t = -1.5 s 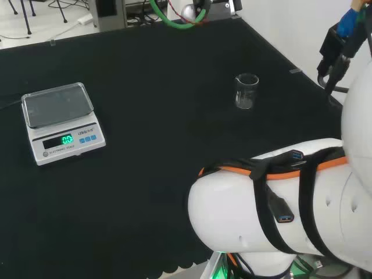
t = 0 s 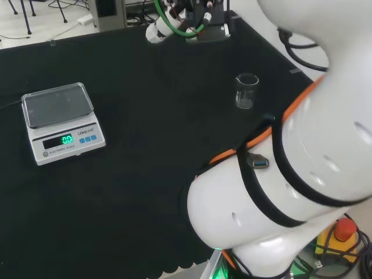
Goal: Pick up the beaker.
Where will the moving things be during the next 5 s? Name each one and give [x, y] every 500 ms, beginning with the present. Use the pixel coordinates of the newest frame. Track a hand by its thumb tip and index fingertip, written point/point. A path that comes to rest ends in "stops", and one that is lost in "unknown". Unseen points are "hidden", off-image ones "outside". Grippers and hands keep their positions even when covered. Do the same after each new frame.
robot hand: [152, 36]/[195, 20] [172, 37]/[210, 23] [195, 39]/[231, 24] [214, 58]/[248, 41] [224, 67]/[259, 49] [231, 69]/[264, 53] [233, 80]/[263, 62] [236, 90]/[262, 72] [238, 96]/[259, 77] [239, 97]/[254, 79] [229, 96]/[244, 78]

